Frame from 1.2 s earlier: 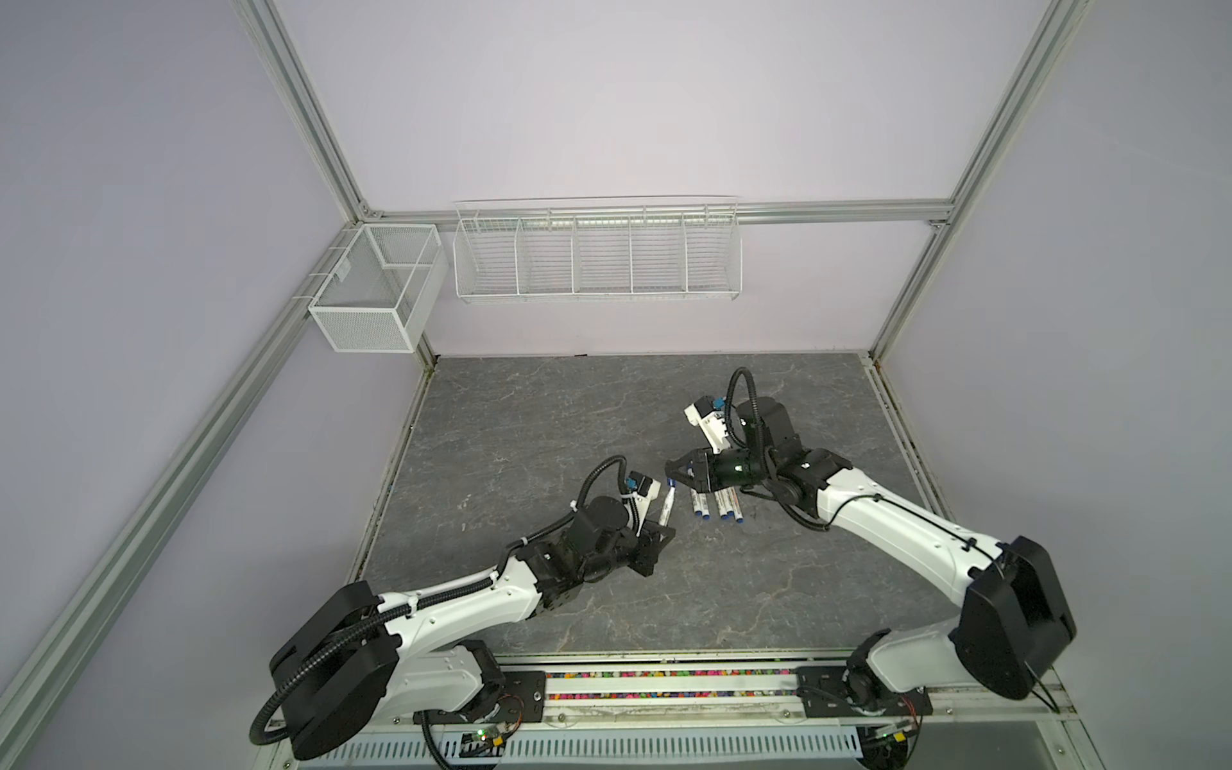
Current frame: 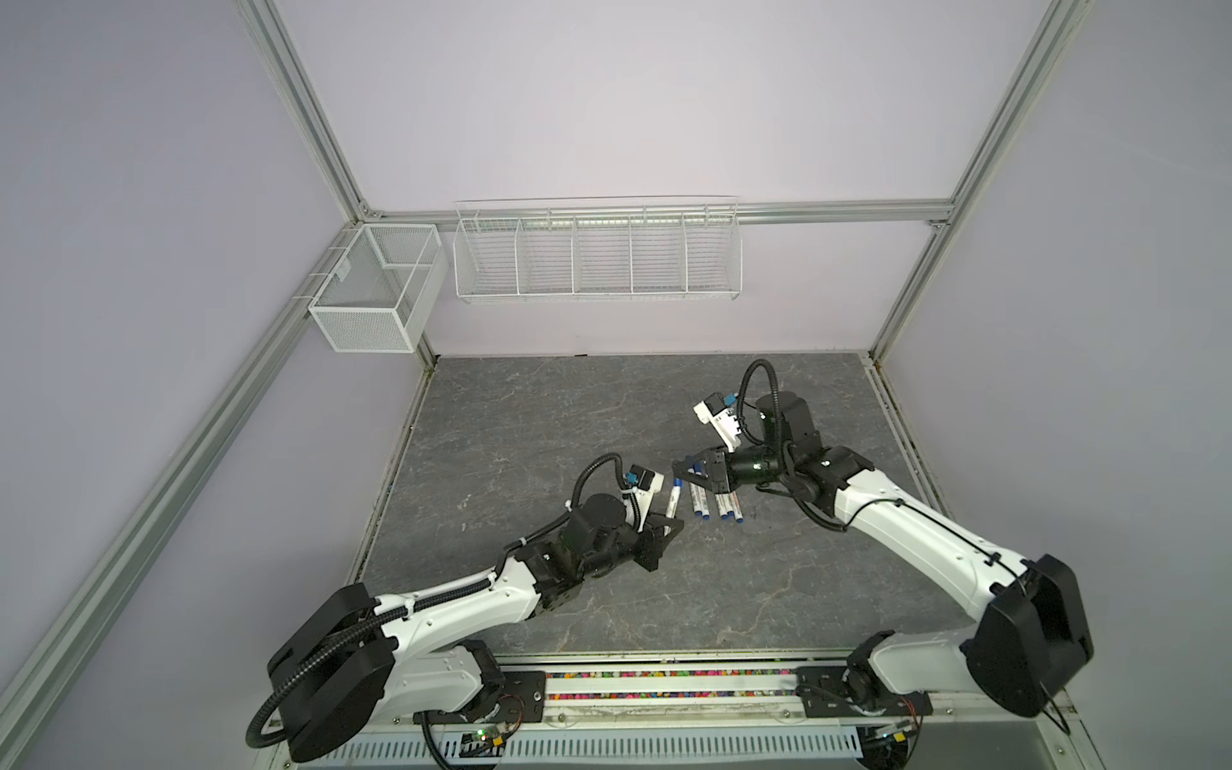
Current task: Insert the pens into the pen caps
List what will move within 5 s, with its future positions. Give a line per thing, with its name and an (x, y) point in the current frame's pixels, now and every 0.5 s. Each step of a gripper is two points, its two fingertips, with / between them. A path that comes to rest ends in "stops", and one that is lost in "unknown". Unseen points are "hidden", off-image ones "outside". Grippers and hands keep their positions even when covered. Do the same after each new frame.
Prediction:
white marker pen: (672, 510) (680, 514) (684, 520) (687, 521) (686, 518) (681, 512) (683, 479) (681, 474) (680, 477) (717, 475) (745, 489)
blue pen cap: (680, 474) (687, 474) (690, 481) (688, 481) (689, 480) (687, 475) (678, 447) (674, 443) (679, 446) (718, 441) hidden
left gripper: (670, 522)/(678, 527) (681, 526)/(689, 531) (688, 530)/(696, 536) (693, 525)/(701, 531) (692, 523)/(700, 530) (687, 518)/(695, 524) (685, 487)/(691, 495) (683, 485)/(689, 493) (682, 490)/(688, 498) (674, 506)/(681, 515) (648, 521)/(655, 532)
right gripper: (674, 464)/(676, 472) (685, 470)/(687, 479) (688, 477)/(690, 485) (684, 477)/(686, 485) (687, 477)/(689, 484) (683, 474)/(685, 481) (687, 487)/(691, 499) (681, 475)/(685, 485) (675, 469)/(679, 479) (711, 460)/(715, 470) (735, 471)/(745, 477)

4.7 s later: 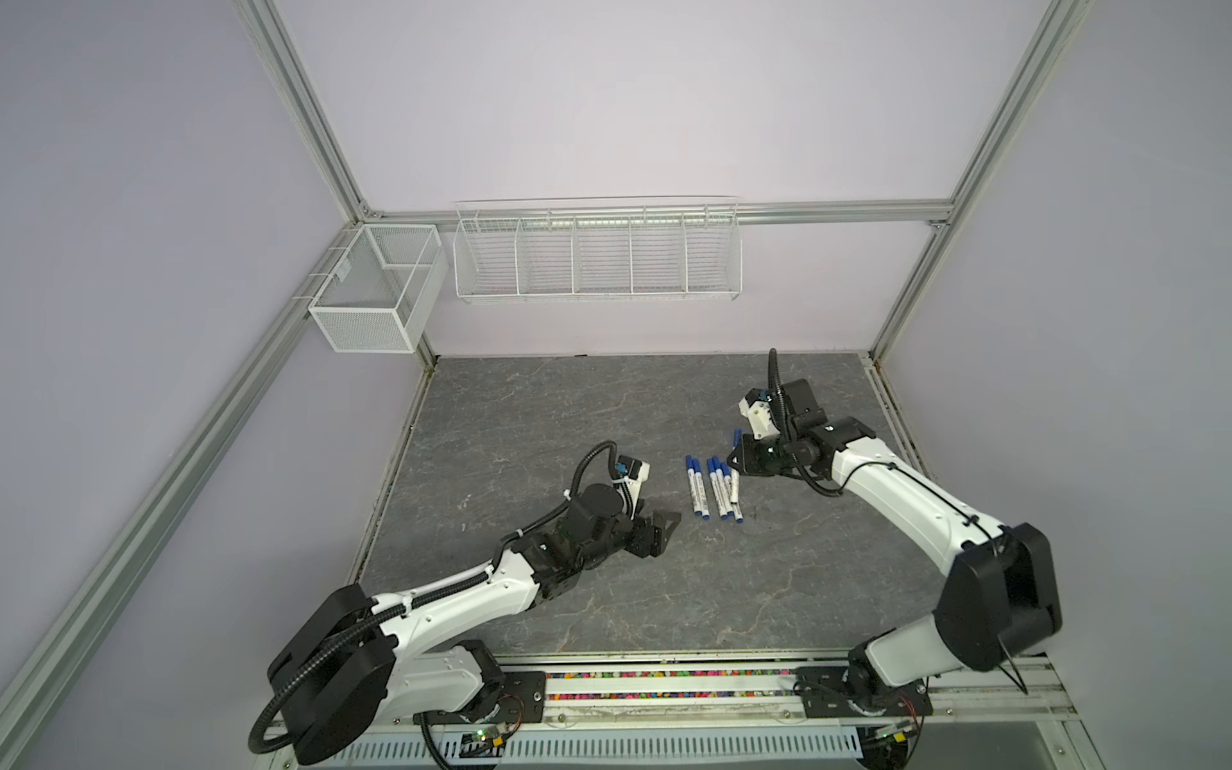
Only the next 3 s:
white marker pen: (735, 474) (751, 499) (735, 497) stops
blue pen cap: (737, 439) hidden (729, 471) stops
left gripper: (670, 514)/(678, 524) (633, 526)/(639, 537) (565, 501)/(584, 519) (514, 471)/(543, 490) (508, 454)/(539, 467) (492, 450)/(522, 464) (482, 454)/(509, 453)
right gripper: (730, 456)/(733, 466) (739, 481)/(753, 485) (753, 468)/(763, 466) (787, 456)/(798, 442) (795, 463)/(806, 449) (804, 474)/(808, 455) (799, 475)/(801, 453)

